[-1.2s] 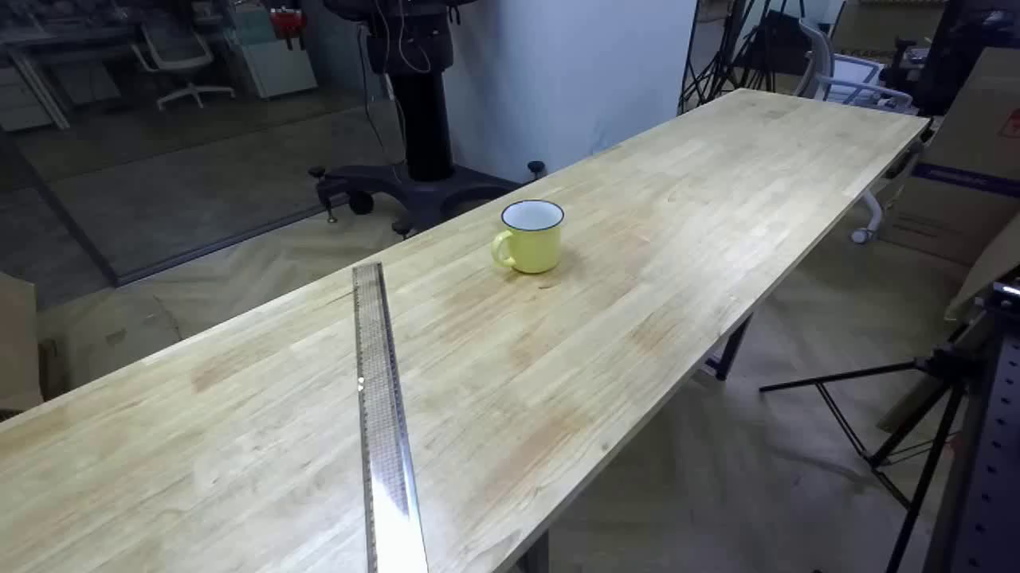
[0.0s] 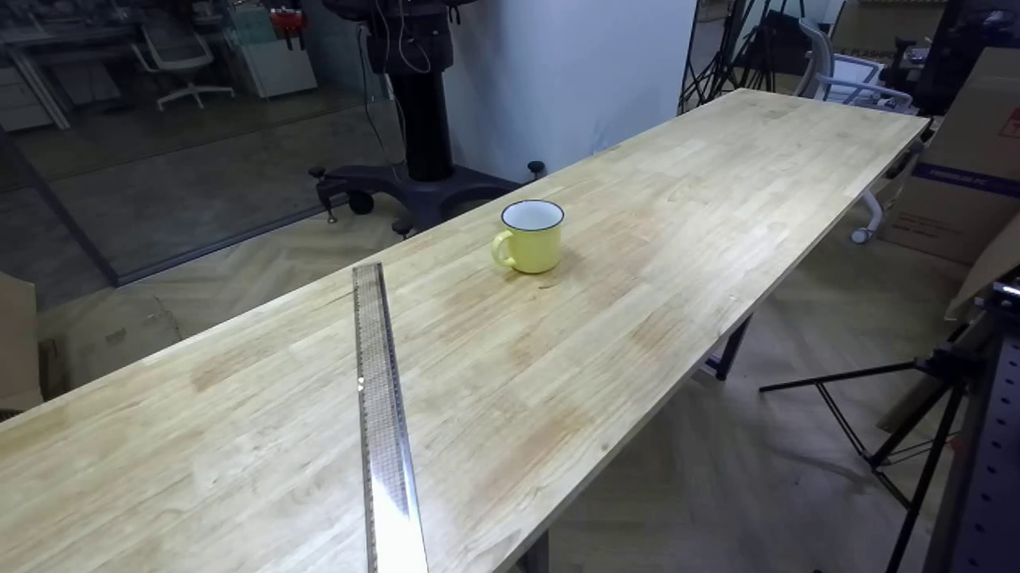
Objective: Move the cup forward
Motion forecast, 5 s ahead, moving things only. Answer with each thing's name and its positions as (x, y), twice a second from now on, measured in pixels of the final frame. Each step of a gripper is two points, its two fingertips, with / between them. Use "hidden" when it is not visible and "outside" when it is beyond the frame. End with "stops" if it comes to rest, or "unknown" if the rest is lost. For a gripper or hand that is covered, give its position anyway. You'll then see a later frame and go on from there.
gripper: outside outside outside (576, 25)/(495, 32) (570, 74)/(499, 83) (568, 75)/(497, 82) (571, 98)/(507, 106) (569, 158)/(510, 167) (566, 183)/(509, 193) (560, 198)/(504, 208) (560, 210)/(505, 220)

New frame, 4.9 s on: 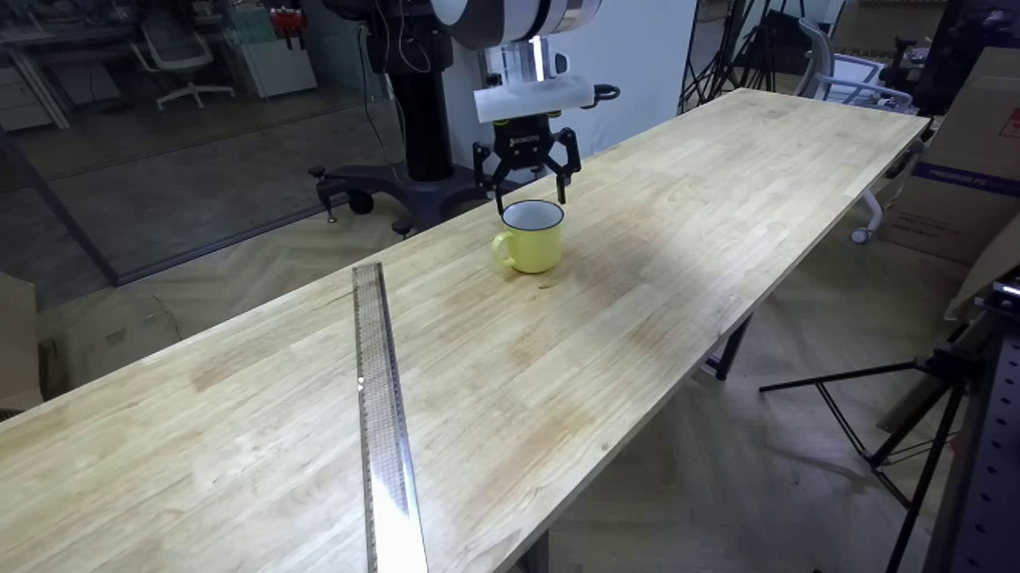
yellow mug: (531, 237) (531, 237) (531, 237) (531, 237) (534, 237) (546, 239) (565, 254) (584, 270) (601, 288) (614, 304) (616, 306)
gripper: (559, 203)/(504, 213) (558, 215)/(503, 225) (554, 214)/(500, 226) (547, 215)/(495, 227) (530, 228)/(505, 234) (524, 234)/(518, 236) (545, 246)/(540, 247) (565, 270)/(559, 272) (577, 287)/(569, 288) (587, 298)/(580, 299) (599, 304)/(582, 305)

